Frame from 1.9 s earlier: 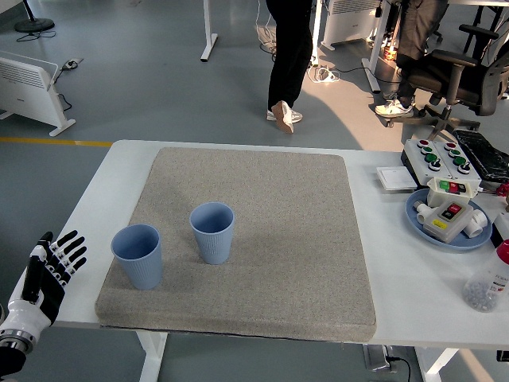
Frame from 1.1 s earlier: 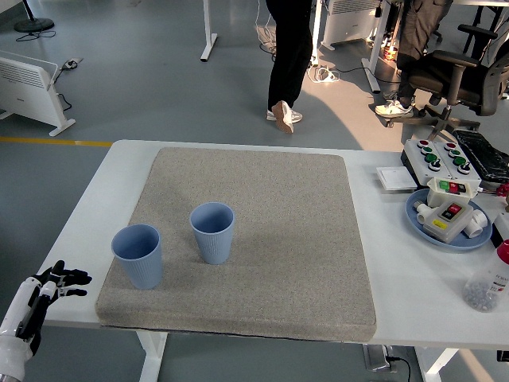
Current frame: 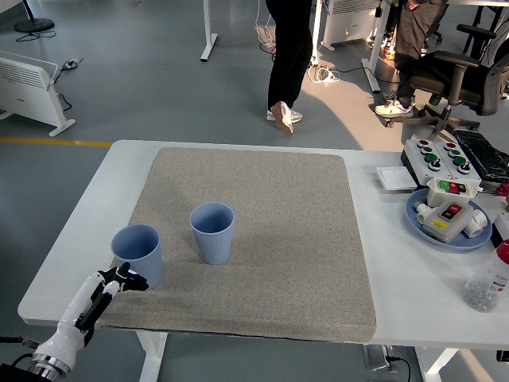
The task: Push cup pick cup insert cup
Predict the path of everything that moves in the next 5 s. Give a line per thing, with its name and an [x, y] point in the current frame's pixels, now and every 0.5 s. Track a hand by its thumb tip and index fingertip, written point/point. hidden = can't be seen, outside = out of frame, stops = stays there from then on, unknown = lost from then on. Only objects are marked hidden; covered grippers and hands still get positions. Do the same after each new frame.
blue ribbed cup: [138, 256] [138, 256] [141, 251] [144, 244] [147, 236] [151, 229] [155, 219] [158, 212] [161, 206] [165, 200] [166, 196]
black and white robot hand: [127, 264]/[145, 279] [135, 268]/[151, 283] [141, 261]/[155, 277] [147, 253]/[160, 269] [150, 245]/[162, 261] [159, 238]/[169, 255] [164, 226]/[174, 243] [166, 219]/[175, 235] [170, 211]/[178, 228] [174, 201]/[182, 219] [172, 195]/[181, 213]

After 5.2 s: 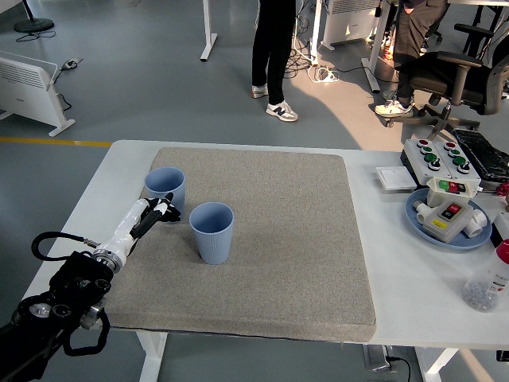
blue ribbed cup: [212, 232] [212, 232] [212, 232] [212, 232] [212, 232] [211, 232] [206, 233] [206, 236] [206, 199] [181, 151] [155, 143]
black and white robot hand: [170, 194]/[179, 213] [138, 176]/[149, 193] [168, 188]/[177, 179] [224, 238]/[231, 193] [224, 244]/[243, 203] [214, 245]/[235, 211] [208, 243]/[227, 210] [209, 246]/[228, 213] [208, 210]/[228, 176] [183, 162]/[201, 126] [159, 152]/[172, 118]

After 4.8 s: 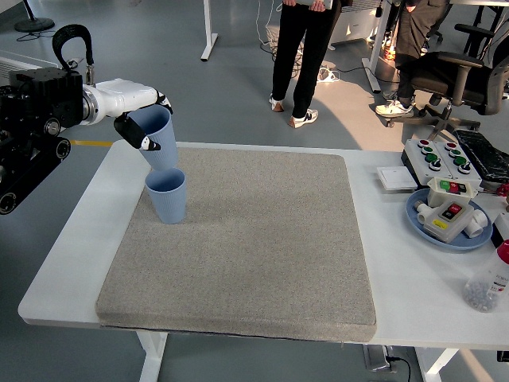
blue ribbed cup: [155, 138] [156, 150] [155, 158] [159, 162] [160, 171] [164, 182] [165, 188] stops
black and white robot hand: [159, 147]/[172, 112] [160, 160]/[173, 127] [159, 167]/[172, 135] [163, 169]/[176, 138] [164, 177]/[175, 144] [169, 170]/[173, 133] [175, 135]/[165, 87] [107, 50]/[113, 44] [83, 91]/[114, 95] [87, 196]/[119, 197] [74, 205]/[104, 203]

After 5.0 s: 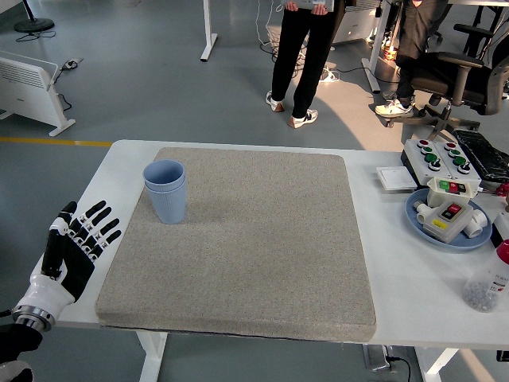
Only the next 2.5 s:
black and white robot hand: [74, 205]/[104, 203] [70, 202]/[100, 201] [65, 203]/[94, 202] [56, 205]/[85, 203] stops

